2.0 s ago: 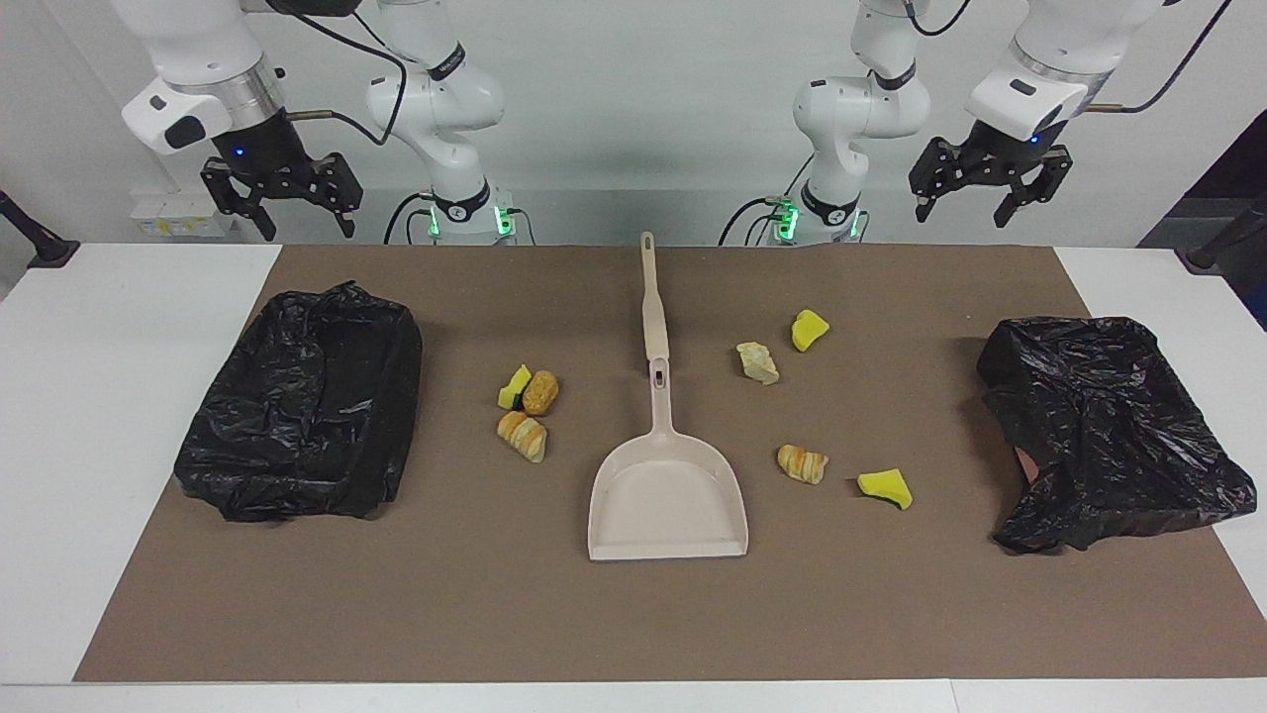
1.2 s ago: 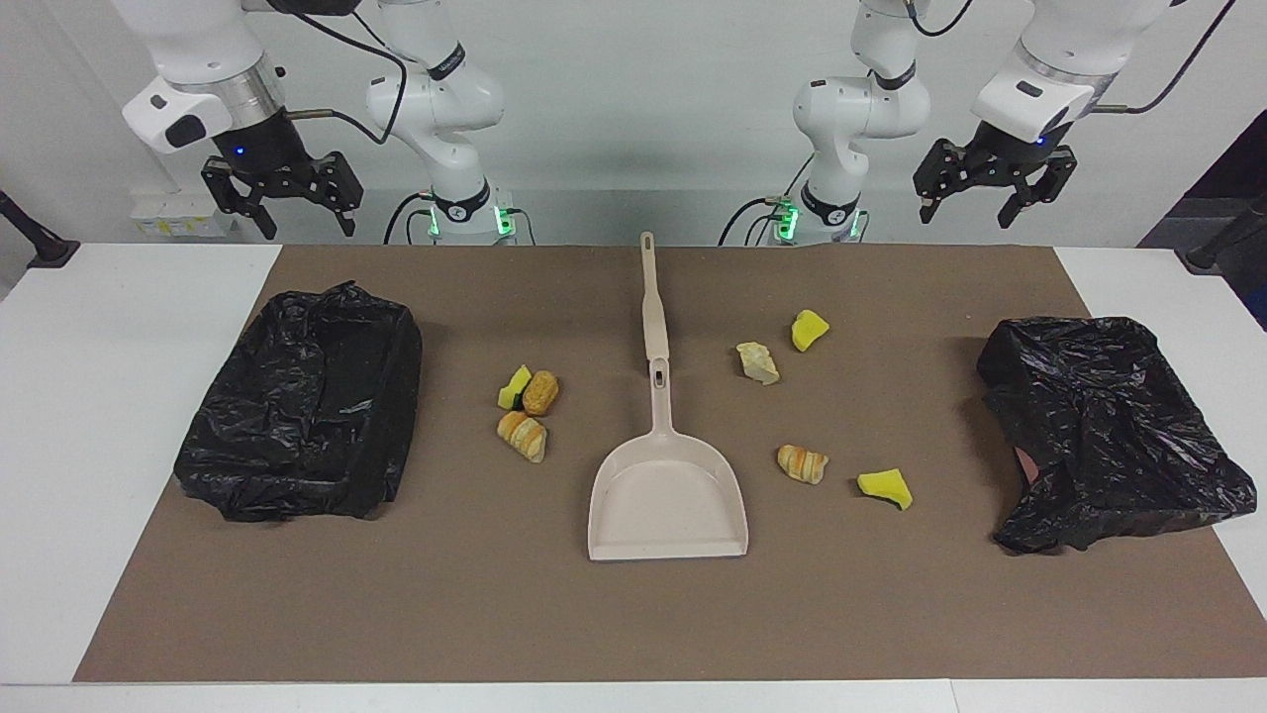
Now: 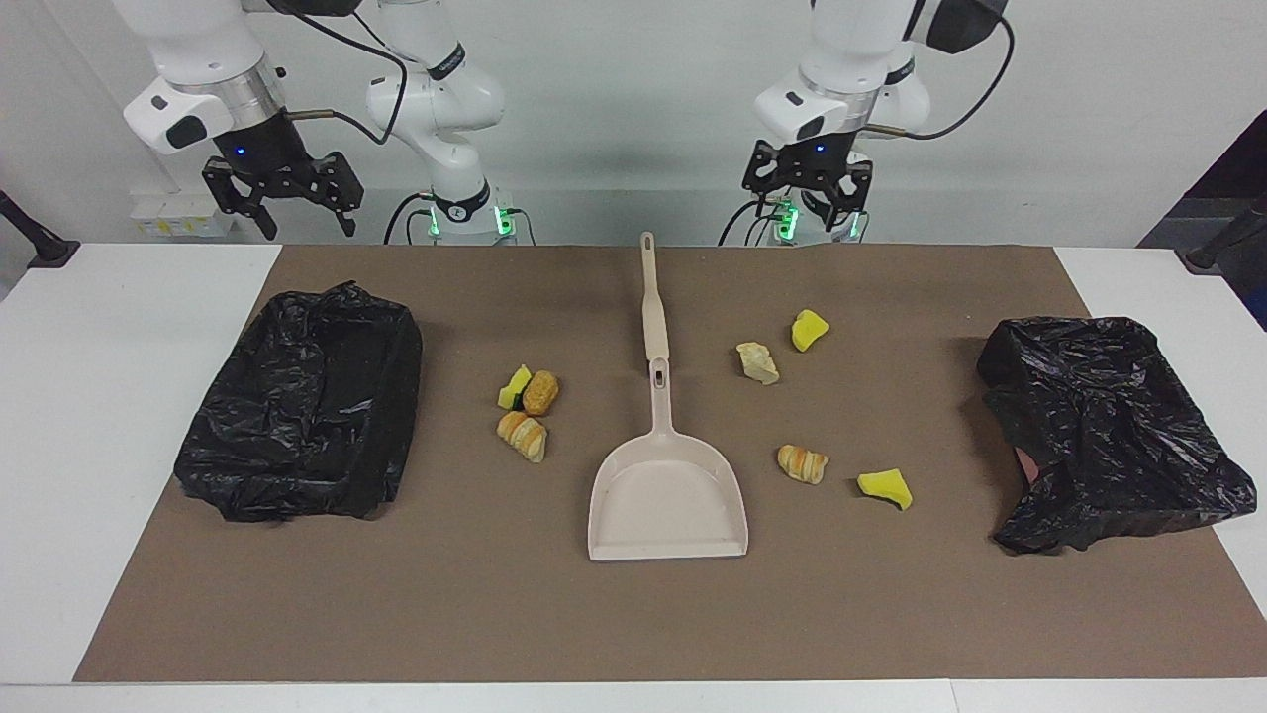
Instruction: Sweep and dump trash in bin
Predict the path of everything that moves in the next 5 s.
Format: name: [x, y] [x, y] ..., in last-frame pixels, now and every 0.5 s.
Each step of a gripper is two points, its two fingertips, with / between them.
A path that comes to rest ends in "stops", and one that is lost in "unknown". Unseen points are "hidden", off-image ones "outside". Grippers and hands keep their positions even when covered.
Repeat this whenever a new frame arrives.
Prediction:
beige hand brush: [653, 309] [653, 309] [653, 309] [653, 309] [653, 309] [653, 311] [659, 316] [737, 332] [844, 387] [941, 450] [960, 463]
robot's left gripper: [759, 214]/[823, 227] [683, 235]/[737, 246] [645, 255]/[693, 263] [631, 267]/[674, 273] [632, 268]/[668, 273] [642, 271]/[659, 274] [663, 266]/[676, 268] [748, 277]/[762, 280] [861, 329]/[878, 334] [949, 387]/[966, 392] [962, 400]/[980, 404]
robot's right gripper: [275, 234]/[348, 232] [276, 234]/[348, 231] [276, 234]/[349, 231] [277, 232]/[349, 230] [279, 230]/[351, 228] [280, 229]/[352, 227] [330, 252]/[402, 244] [425, 300]/[493, 297] [560, 358]/[623, 360] [624, 397]/[681, 403] [634, 394]/[688, 396]

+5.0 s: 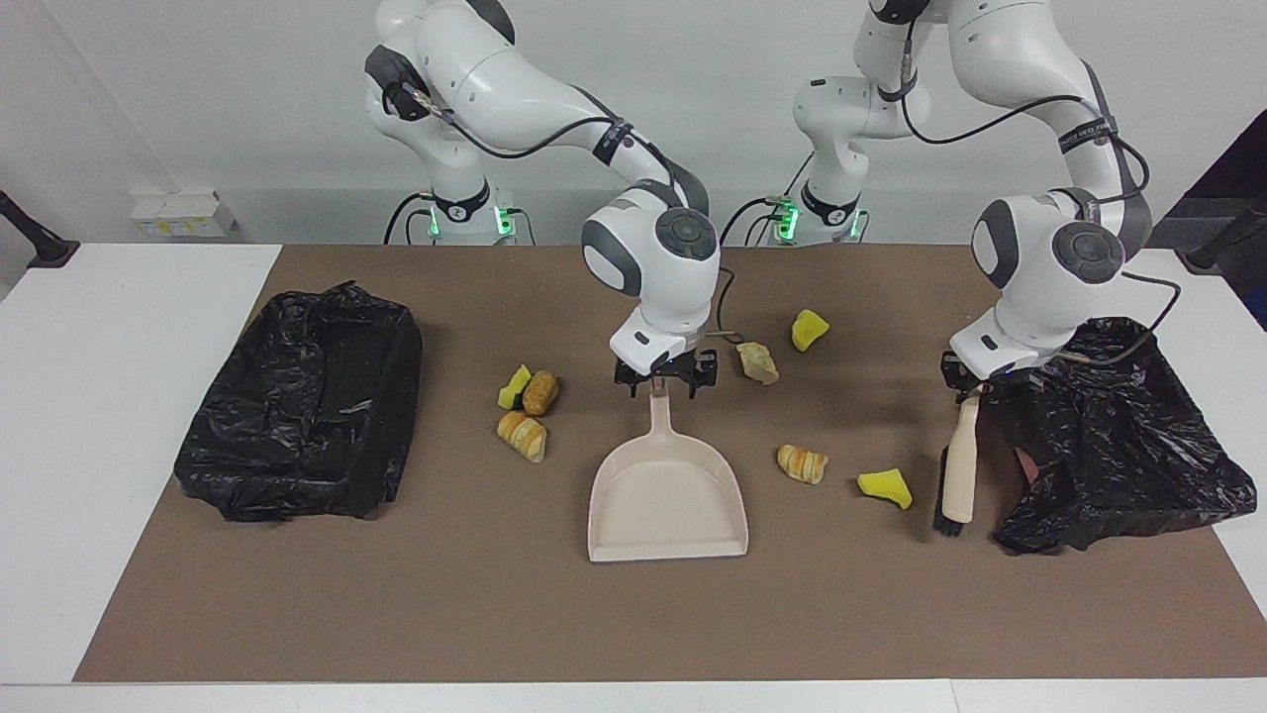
beige dustpan: [667, 487] [666, 481] [663, 458] [660, 429] [657, 378] [665, 362] stops
beige hand brush: [960, 463] [955, 462] [949, 458] [939, 455] [916, 452] [882, 446] [828, 416] [777, 380] [751, 336] [760, 306] [817, 301]
yellow sponge wedge: [885, 485] [885, 485] [885, 485] [882, 484] [869, 479] [842, 462] [788, 423] [736, 384] [712, 367] [698, 362] [702, 361]
pale bread chunk: [756, 362] [756, 362] [756, 362] [756, 362] [756, 362] [756, 362] [756, 362] [751, 356] [728, 341] [717, 334] [719, 332]
striped croissant piece: [802, 463] [802, 463] [802, 463] [802, 463] [802, 463] [800, 461] [766, 445] [725, 426] [700, 407] [676, 398] [682, 402]
robot's left gripper: [963, 400]/[980, 404] [958, 398]/[975, 402] [947, 392]/[964, 396] [939, 393]/[956, 397] [918, 392]/[935, 396] [896, 389]/[911, 394] [858, 380]/[871, 388] [807, 338]/[818, 347] [766, 294]/[778, 302] [774, 243]/[788, 249] [805, 245]/[820, 243]
robot's right gripper: [635, 394]/[689, 396] [635, 405]/[664, 405] [642, 402]/[660, 398] [579, 361]/[592, 350] [571, 342]/[577, 328] [582, 336]/[589, 323] [595, 335]/[601, 322] stops

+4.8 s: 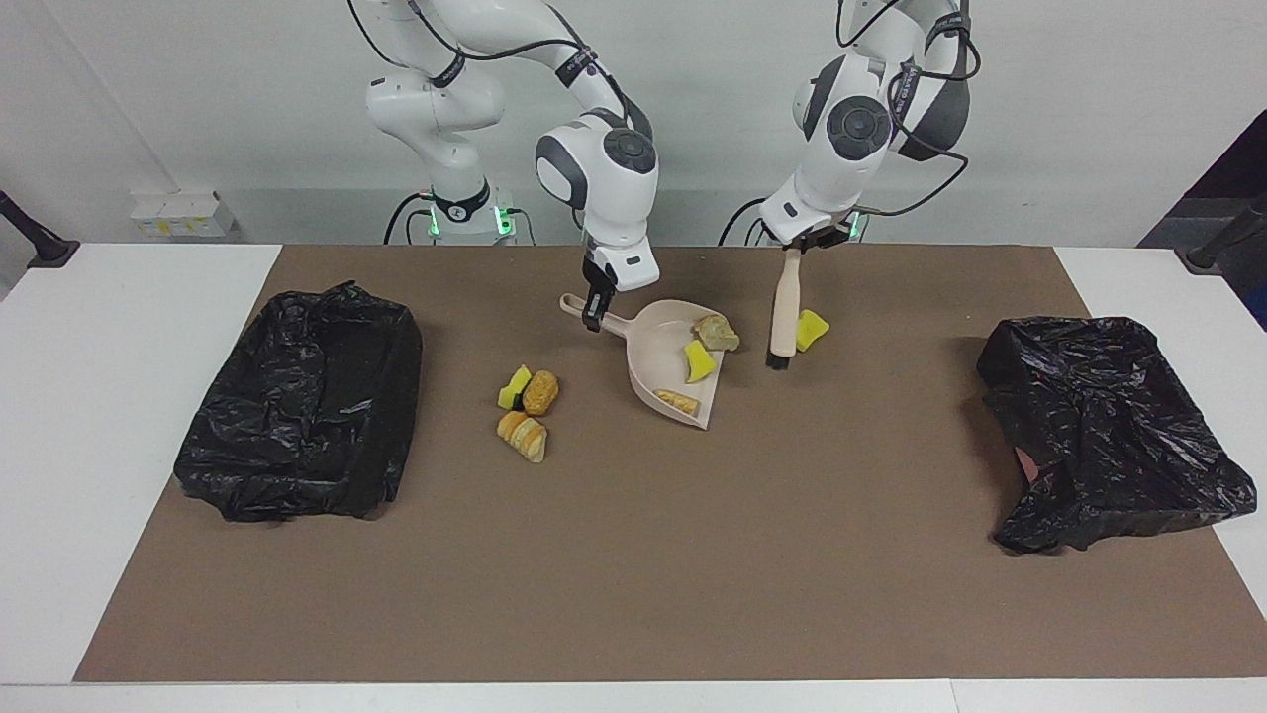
beige dustpan: [671, 358] [677, 360] [677, 360] [677, 360] [677, 360] [677, 360] [677, 360] [673, 358] [628, 352] [509, 340] [348, 328]
beige hand brush: [786, 307] [852, 293] [828, 311] [801, 326] [765, 329] [724, 329] [709, 326] [715, 312] [725, 298] [703, 281] [682, 278]
yellow sponge wedge: [699, 360] [707, 362] [707, 362] [707, 362] [707, 362] [682, 365] [659, 368] [655, 366] [607, 358] [482, 344] [319, 330]
yellow sponge chunk: [808, 329] [808, 329] [796, 334] [778, 342] [741, 351] [708, 362] [690, 371] [700, 370] [657, 362] [537, 353] [371, 342]
pale bread chunk: [717, 333] [722, 331] [723, 331] [721, 331] [714, 333] [691, 338] [677, 342] [676, 338] [632, 330] [519, 315] [362, 301]
striped croissant piece: [677, 400] [689, 404] [689, 404] [689, 404] [689, 404] [689, 404] [689, 404] [684, 402] [633, 398] [499, 393] [328, 382]
robot's left gripper: [788, 248]/[803, 250] [814, 237]/[827, 232] [797, 268]/[807, 260] [754, 294]/[764, 288] [732, 288]/[745, 284] [704, 289]/[718, 288] [694, 277]/[708, 278] [713, 250]/[728, 253] [720, 240]/[734, 241] [689, 232]/[702, 231] [666, 235]/[679, 235]
robot's right gripper: [594, 331]/[599, 318] [600, 342]/[604, 329] [599, 342]/[603, 330] [599, 342]/[603, 330] [598, 342]/[602, 329] [598, 341]/[602, 329] [598, 341]/[602, 329] [595, 339]/[600, 327] [551, 323]/[558, 311] [417, 299]/[428, 285] [236, 281]/[253, 267]

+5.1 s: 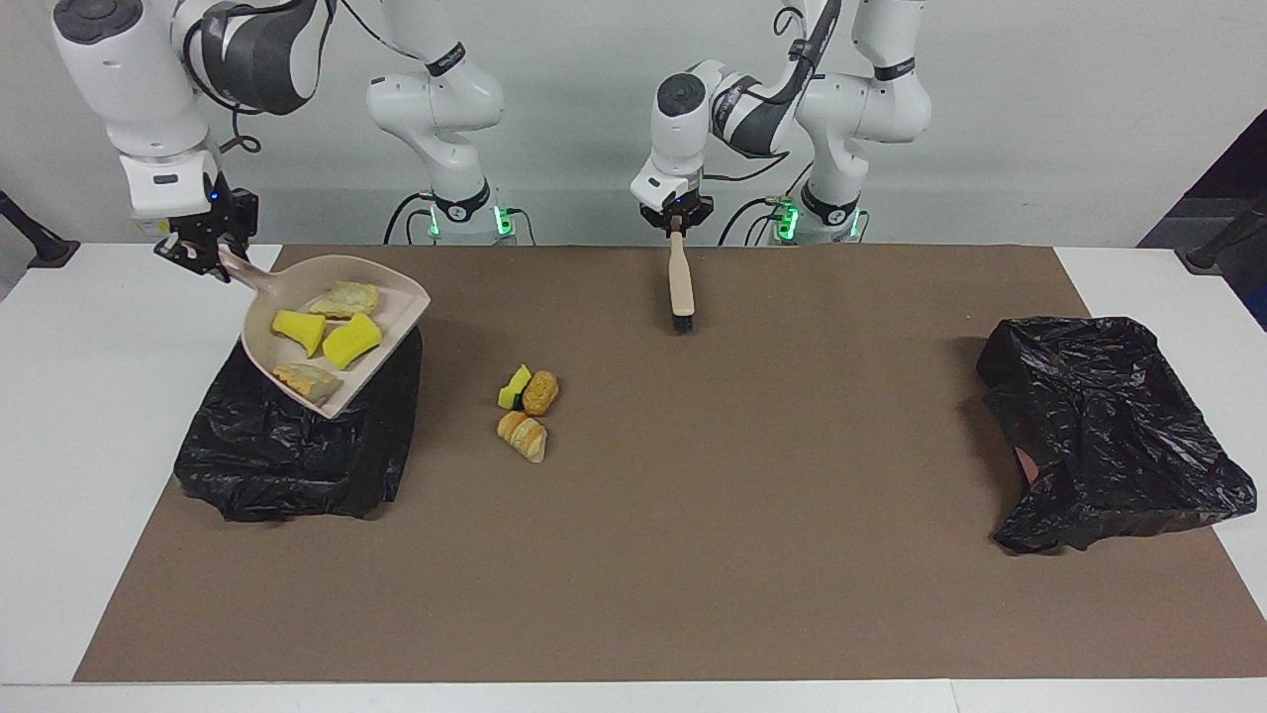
beige dustpan: [329, 327] [268, 333] [265, 333] [266, 324] [271, 295] [264, 288] [304, 305] [400, 341] [528, 385] [615, 427] [675, 467]
yellow sponge wedge: [299, 329] [254, 343] [280, 345] [307, 345] [324, 335] [358, 325] hidden [366, 323] stops
yellow sponge chunk: [350, 341] [305, 350] [326, 358] [343, 365] [344, 368] stops
pale bread chunk: [342, 299] [296, 309] [323, 321] [346, 332] [347, 337] [337, 340] hidden [335, 341] stops
striped croissant piece: [307, 380] [274, 388] [313, 393] [342, 396] [336, 397] [328, 401] stops
robot's left gripper: [666, 236]/[679, 235] [663, 234]/[677, 233] [649, 234]/[692, 233] [701, 274]/[752, 278] [830, 303]/[893, 309] [953, 242]/[1026, 251] [982, 245]/[1059, 251] [987, 239]/[1064, 243] [983, 236]/[1060, 241] [979, 235]/[1055, 240] [974, 232]/[1050, 238]
robot's right gripper: [221, 279]/[237, 265] [147, 292]/[159, 277] [154, 315]/[158, 296] [155, 294]/[159, 274] [174, 236]/[183, 219] [158, 222]/[168, 204] [190, 230]/[205, 215] [322, 253]/[344, 247] [500, 290]/[521, 289] [636, 349]/[656, 348] [680, 395]/[698, 394]

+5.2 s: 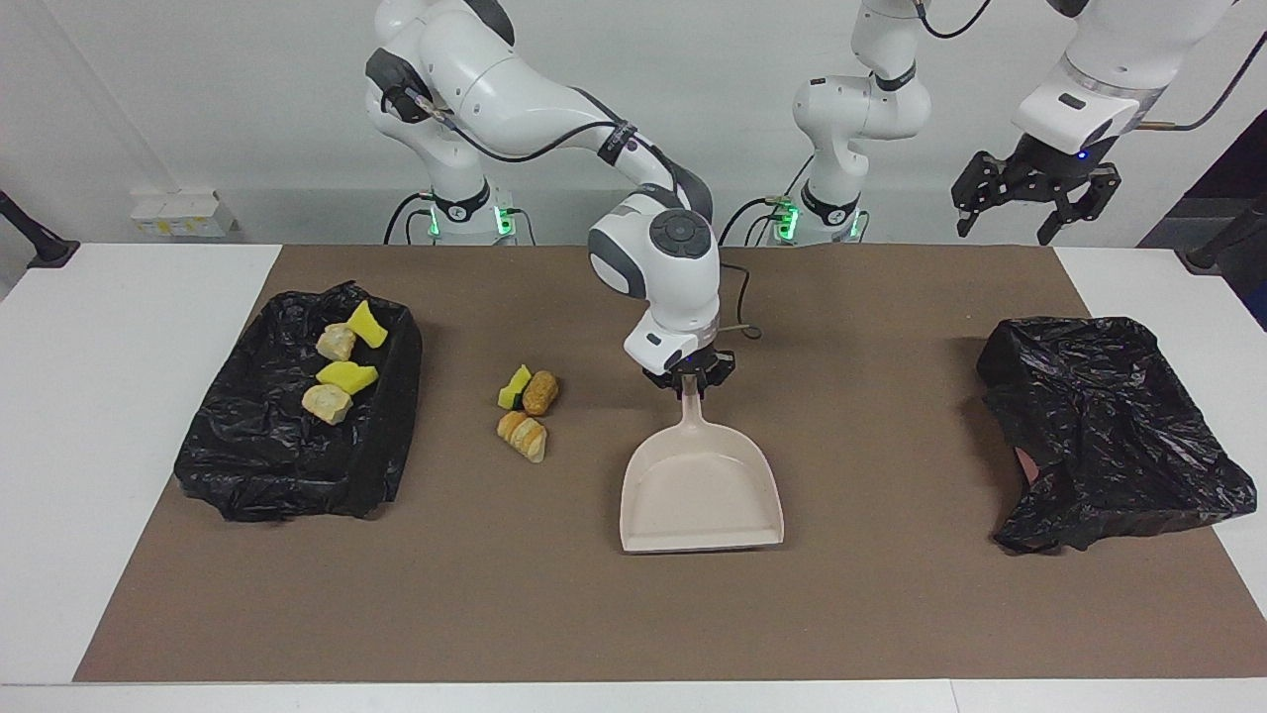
beige dustpan: [699, 483] [699, 482] [699, 481] [699, 481] [699, 481] [699, 481] [699, 481] [699, 482] [700, 494] [684, 462] [665, 431]
beige hand brush: hidden hidden [671, 269] [671, 269] [671, 269] [671, 269] [673, 269] [673, 267] [629, 258] [545, 300] [458, 381]
robot's left gripper: [968, 230]/[1043, 237] [962, 233]/[1036, 241] [959, 234]/[1033, 243] [885, 263]/[958, 271] [744, 331]/[806, 338] [673, 370]/[728, 376] [671, 386]/[720, 391] [672, 395]/[715, 398] [699, 410]/[717, 412] [732, 385]/[747, 394] [742, 381]/[750, 396]
robot's right gripper: [680, 397]/[699, 397] [668, 393]/[712, 391] [658, 288]/[715, 284] [654, 216]/[704, 212] [646, 217]/[690, 213] [641, 226]/[684, 220] [652, 230]/[674, 226] [655, 225]/[667, 224] [611, 206]/[624, 205] [537, 247]/[552, 248] [450, 316]/[465, 315]

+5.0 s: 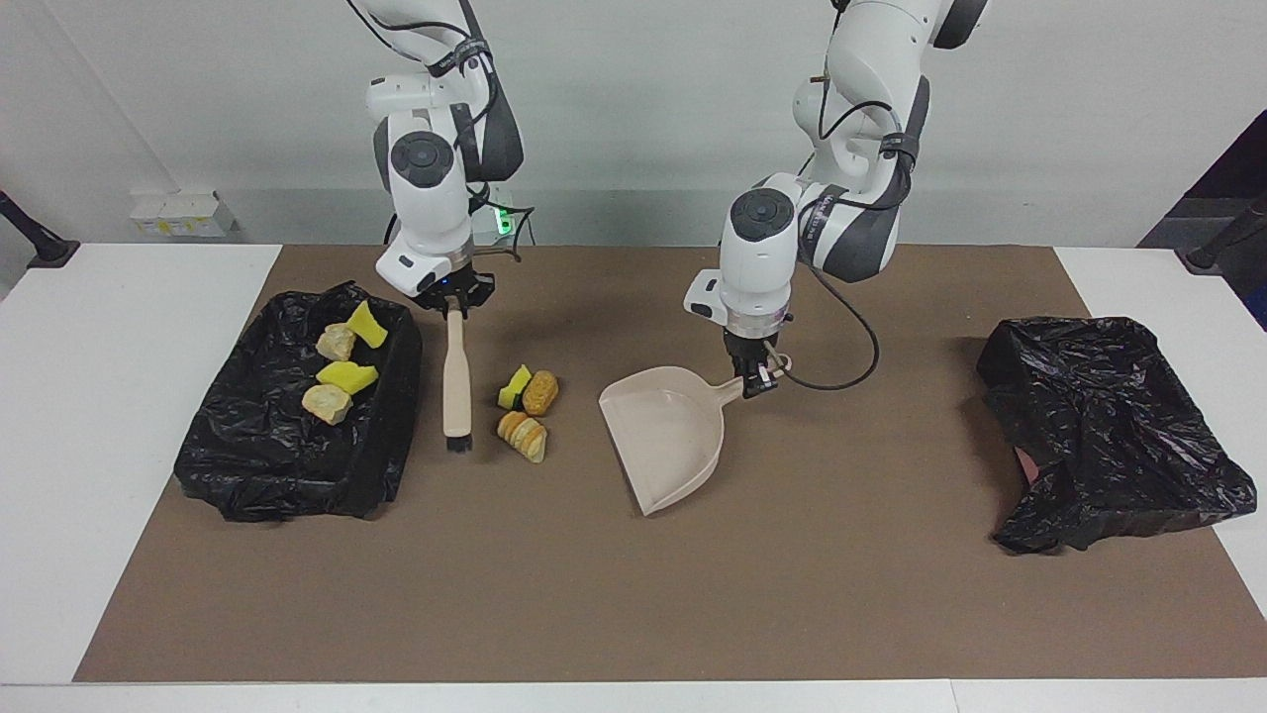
beige dustpan: [665, 432] [657, 391] [653, 365] [665, 369] [681, 386] [681, 392] [681, 392] [685, 392] [721, 393] [824, 387] [901, 376]
beige hand brush: [457, 380] [473, 398] [543, 388] [609, 365] [604, 360] [578, 404] [602, 420] [632, 375] [578, 332] [599, 302] [649, 303]
yellow sponge scrap with dark backing: [515, 386] [515, 386] [557, 375] [651, 361] [682, 369] [687, 372] [687, 371] [690, 360] [729, 360] [826, 351] [897, 339]
small brown bread roll: [541, 392] [541, 392] [581, 386] [680, 397] [703, 413] [713, 418] [713, 418] [713, 418] [747, 421] [856, 416] [940, 404]
striped croissant piece: [523, 436] [523, 436] [577, 440] [619, 437] [623, 446] [621, 437] [633, 427] [675, 390] [705, 392] [807, 386] [883, 376]
robot's left gripper: [742, 382]/[750, 396] [733, 355]/[739, 370] [726, 335]/[731, 349] [736, 338]/[741, 352] [750, 346]/[758, 359] [754, 348]/[762, 361] [754, 348]/[763, 361] [755, 348]/[764, 362] [788, 358]/[795, 373] [906, 341]/[916, 356] [1049, 315]/[1065, 329]
robot's right gripper: [452, 315]/[467, 314] [458, 334]/[473, 333] [525, 329]/[539, 327] [611, 314]/[624, 311] [579, 294]/[594, 291] [525, 358]/[539, 353] [559, 363]/[572, 357] [597, 314]/[610, 309] [552, 267]/[568, 266] [597, 233]/[612, 233] [649, 257]/[663, 257]

